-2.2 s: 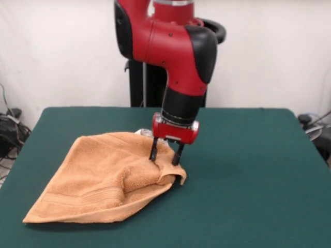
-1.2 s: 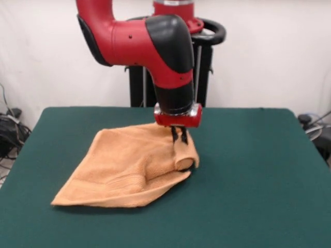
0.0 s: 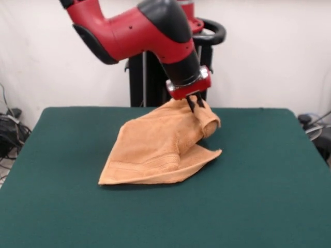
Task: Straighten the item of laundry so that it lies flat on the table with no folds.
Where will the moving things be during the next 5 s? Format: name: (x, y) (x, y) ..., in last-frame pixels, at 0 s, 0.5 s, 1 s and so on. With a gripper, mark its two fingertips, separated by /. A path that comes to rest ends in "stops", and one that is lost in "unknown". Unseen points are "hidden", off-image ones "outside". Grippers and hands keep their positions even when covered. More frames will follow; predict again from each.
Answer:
orange towel: (160, 143) (168, 136) (167, 138) (165, 142) (164, 141) (164, 139) stops
gripper: (203, 108)/(203, 108) (195, 90)/(195, 90) (179, 97)/(179, 97) (161, 116)/(161, 116) (165, 113)/(162, 115) (172, 96)/(163, 105) (165, 82)/(154, 90) (172, 135)/(157, 140) (148, 158)/(132, 159) (123, 146)/(107, 145) (108, 141)/(108, 141)

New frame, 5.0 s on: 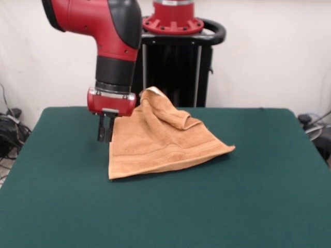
gripper: (109, 141)/(109, 141) (110, 140)/(110, 140) (128, 145)/(128, 145) (132, 148)/(132, 148) (130, 155)/(130, 155) (119, 171)/(119, 171) (119, 171)/(119, 171) (118, 172)/(118, 172) stops

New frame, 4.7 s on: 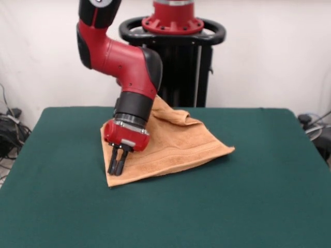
orange towel: (160, 142) (159, 142) (154, 145) (145, 166) (143, 174) (141, 177) (140, 178) (140, 178) (143, 179) stops
gripper: (117, 173)/(117, 173) (116, 174)/(116, 174) (113, 179)/(113, 179) (100, 210)/(100, 210) (90, 230)/(90, 230) (84, 238)/(84, 238) (85, 203)/(85, 203) (113, 168)/(113, 168) (150, 184)/(150, 184) (151, 184)/(151, 184) (153, 185)/(153, 185)

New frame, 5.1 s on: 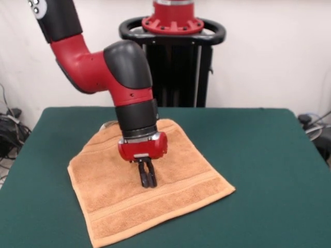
orange towel: (145, 180) (158, 184) (205, 187) (237, 172) (241, 169) stops
gripper: (153, 185)/(153, 185) (166, 189)/(166, 189) (216, 188)/(216, 188) (268, 169)/(268, 169) (266, 163)/(266, 163) (235, 161)/(235, 161) (180, 188)/(180, 188) (163, 197)/(163, 197) (154, 171)/(153, 171) (152, 155)/(133, 154) (165, 147)/(146, 148)

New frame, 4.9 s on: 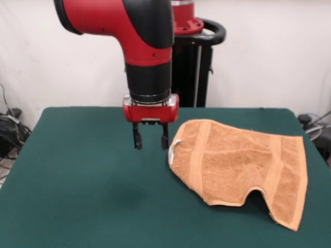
orange towel: (241, 169) (241, 169) (242, 169) (241, 170) (239, 172) (221, 180) (183, 194) (162, 195) (141, 196) stops
gripper: (163, 147)/(145, 147) (182, 158)/(164, 159) (197, 176)/(180, 177) (190, 177)/(185, 177) (184, 177)/(184, 177) (172, 181)/(172, 181) (124, 187)/(123, 187) (100, 167)/(99, 167) (87, 176)/(75, 171) (63, 164)/(45, 157) (93, 160)/(75, 155)

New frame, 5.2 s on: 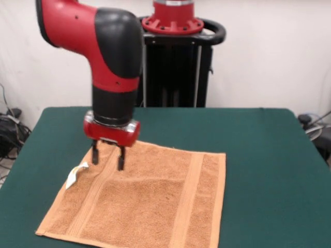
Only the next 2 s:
orange towel: (141, 196) (141, 196) (140, 195) (137, 191) (133, 184)
gripper: (112, 166)/(95, 162) (144, 175)/(128, 172) (142, 174)/(126, 172) (140, 169)/(124, 167) (136, 161)/(121, 160)

